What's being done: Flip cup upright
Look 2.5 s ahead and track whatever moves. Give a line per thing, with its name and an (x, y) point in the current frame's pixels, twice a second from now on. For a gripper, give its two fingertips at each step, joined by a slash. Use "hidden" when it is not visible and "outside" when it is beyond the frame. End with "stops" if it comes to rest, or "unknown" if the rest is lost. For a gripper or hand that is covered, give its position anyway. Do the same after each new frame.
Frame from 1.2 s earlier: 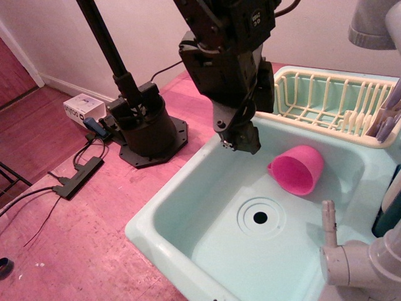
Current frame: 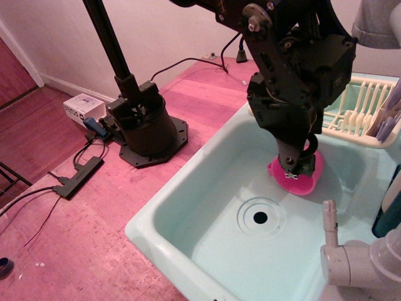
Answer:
pink plastic cup: (296, 170) (296, 170) (296, 172) (286, 189) (283, 207) (278, 208)
black robot gripper: (291, 179)/(305, 175) (287, 184)/(301, 179) (281, 189)/(295, 182) (278, 195)/(293, 180) (287, 204)/(284, 189) (286, 191)/(283, 188)

